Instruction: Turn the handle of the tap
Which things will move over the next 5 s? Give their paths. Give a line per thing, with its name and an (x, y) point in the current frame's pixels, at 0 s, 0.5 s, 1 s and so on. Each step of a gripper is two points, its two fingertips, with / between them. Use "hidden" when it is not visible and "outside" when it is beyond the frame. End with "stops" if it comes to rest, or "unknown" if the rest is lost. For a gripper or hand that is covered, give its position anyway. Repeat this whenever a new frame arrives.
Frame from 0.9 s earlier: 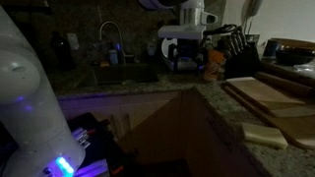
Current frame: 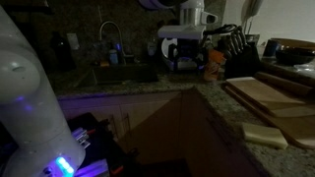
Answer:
black two-finger gripper: (175, 73)/(198, 74) (164, 79)/(184, 84) (137, 84)/(154, 88) (118, 72)/(136, 73) (123, 67)/(140, 65) (127, 68)/(143, 66) (128, 63)/(140, 61) (128, 63)/(140, 61) (129, 64)/(140, 61) (132, 67)/(143, 64) (130, 62)/(141, 60)

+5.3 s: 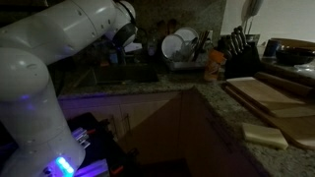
black two-finger gripper: (128, 59)/(139, 57) (128, 60)/(139, 58) (128, 60)/(139, 59) (128, 60)/(139, 60) (130, 60)/(136, 60) (131, 61)/(135, 61) (131, 62)/(135, 62) (130, 62)/(137, 61) (129, 62)/(139, 61) (131, 64)/(141, 62) (136, 67)/(146, 64)

